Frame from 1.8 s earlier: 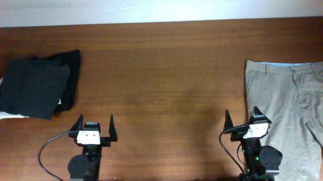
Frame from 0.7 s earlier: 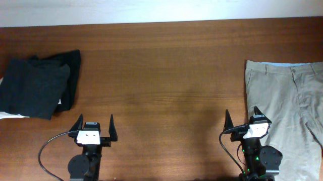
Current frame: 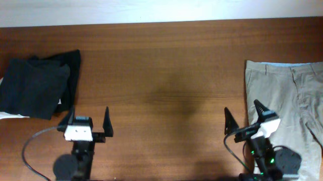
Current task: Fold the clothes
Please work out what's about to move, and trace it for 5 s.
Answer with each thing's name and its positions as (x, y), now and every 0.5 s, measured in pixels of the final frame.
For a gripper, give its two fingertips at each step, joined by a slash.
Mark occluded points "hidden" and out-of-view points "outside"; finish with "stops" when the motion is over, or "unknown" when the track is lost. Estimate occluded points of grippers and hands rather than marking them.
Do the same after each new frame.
khaki shorts: (290, 120) (290, 120) (290, 120) (290, 120) (240, 106) (210, 97) (208, 97) (199, 98) (183, 100) (168, 102) (165, 102)
robot's left gripper: (75, 106)/(106, 107) (83, 67)/(112, 70) (100, 72)/(124, 76) (101, 75)/(125, 79) (90, 70)/(117, 73) (102, 74)/(124, 77) (136, 91)/(149, 97) (107, 98)/(107, 98) (95, 100)/(102, 99) (84, 88)/(99, 88) (87, 88)/(103, 87)
robot's right gripper: (227, 107)/(254, 100) (227, 70)/(252, 71) (244, 65)/(263, 73) (248, 82)/(250, 82) (159, 104)/(161, 103) (186, 79)/(200, 74) (222, 76)/(239, 76) (222, 77)/(242, 77) (226, 93)/(236, 96) (231, 111)/(231, 111) (245, 74)/(257, 80)

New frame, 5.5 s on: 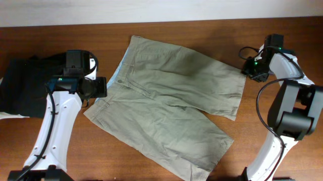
khaki shorts: (165, 102) (166, 101) (167, 101) (167, 101) (167, 101) (167, 101) (177, 100) (184, 100) stops
robot's left gripper: (88, 89)/(104, 88) (88, 89)/(104, 88) (89, 89)/(105, 88) (95, 92)/(107, 92) (93, 92)/(105, 92) (97, 92)/(110, 93) (101, 93)/(113, 94) (103, 91)/(115, 93) (106, 81)/(121, 85) (127, 73)/(138, 78) (136, 70)/(143, 74)
robot's right gripper: (241, 72)/(249, 76) (248, 62)/(248, 62) (244, 69)/(252, 75) (246, 80)/(249, 82) (249, 85)/(249, 85) (237, 86)/(239, 87) (249, 85)/(252, 87) (235, 96)/(235, 96) (243, 94)/(246, 97) (245, 98)/(252, 105) (245, 99)/(252, 106)

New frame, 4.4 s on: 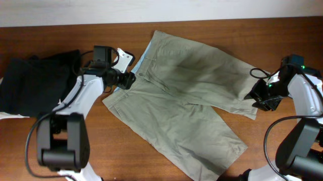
khaki shorts: (185, 100) (185, 100) (185, 100) (185, 100) (183, 99) (176, 96) (173, 95) (170, 95) stops
robot's left gripper: (125, 73)/(135, 78) (135, 70)/(143, 74) (133, 72)/(133, 72) (112, 78)/(119, 79) (134, 69)/(144, 74) (113, 73)/(113, 73) (94, 68)/(107, 68) (85, 68)/(101, 69) (87, 96)/(104, 97) (86, 123)/(100, 119) (101, 125)/(102, 124)
robot's right gripper: (245, 98)/(252, 105) (245, 99)/(252, 106) (247, 100)/(255, 106) (245, 101)/(254, 109) (245, 103)/(254, 110) (245, 103)/(254, 110) (211, 116)/(222, 120) (225, 120)/(225, 120) (235, 116)/(242, 124) (231, 132)/(239, 139) (229, 131)/(236, 139)

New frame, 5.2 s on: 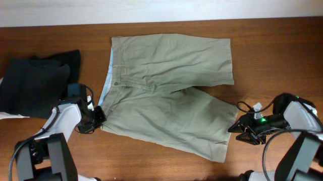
khaki shorts: (167, 94) (167, 94) (167, 94) (167, 94) (167, 90) (164, 98) (156, 93) (151, 91) (168, 103) stops
robot's left gripper: (102, 124)/(102, 124) (102, 124)/(102, 124) (102, 124)/(102, 124) (102, 124)/(102, 124) (102, 125)/(102, 125) (84, 123)/(84, 123) (77, 86)/(99, 78) (92, 103)/(111, 97) (88, 95)/(109, 91) stops
robot's right gripper: (228, 131)/(235, 138) (216, 146)/(225, 153) (217, 158)/(226, 166) (219, 157)/(221, 158) (231, 136)/(231, 136) (247, 105)/(247, 105) (218, 64)/(225, 70) (201, 84)/(212, 86) (225, 110)/(236, 114) (219, 108)/(231, 113) (225, 97)/(236, 101)

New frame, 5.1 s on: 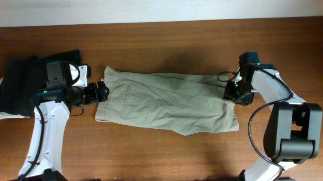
khaki shorts: (168, 103) (168, 103) (168, 103) (168, 103) (168, 99) (168, 98) (161, 95) (163, 95) (166, 93) (143, 85) (142, 86)
robot's left gripper: (88, 95)/(109, 91) (87, 92)/(108, 88) (92, 92)/(113, 91) (93, 92)/(113, 91) (94, 92)/(114, 90) (109, 73)/(115, 74) (98, 76)/(110, 75) (86, 100)/(105, 96) (118, 96)/(118, 96) (99, 60)/(99, 60) (168, 88)/(182, 92)
robot's right gripper: (225, 99)/(234, 103) (223, 65)/(236, 71) (220, 100)/(230, 105) (227, 93)/(227, 93) (224, 76)/(224, 76) (226, 77)/(226, 77) (222, 92)/(236, 99) (225, 104)/(237, 109) (216, 97)/(228, 101) (216, 99)/(227, 104) (216, 100)/(227, 104)

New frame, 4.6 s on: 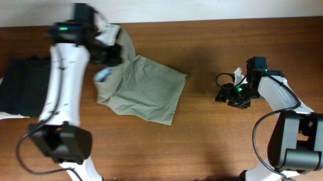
khaki shorts: (138, 84) (143, 86) (147, 88) (145, 87) (47, 80) stops
robot's left gripper: (123, 61)/(123, 61) (165, 85)/(180, 89) (116, 75)/(134, 74) (132, 77)/(132, 77) (9, 86)/(27, 72) (61, 48)/(95, 56) (86, 60)/(120, 75) (86, 61)/(120, 75) (86, 61)/(120, 75) (86, 61)/(120, 75) (86, 39)/(122, 54)
robot's right gripper: (216, 100)/(227, 104) (213, 99)/(225, 103) (206, 97)/(218, 101) (207, 98)/(217, 102) (207, 101)/(217, 105) (221, 83)/(243, 79) (234, 111)/(265, 100) (237, 124)/(268, 120) (226, 111)/(252, 107) stops

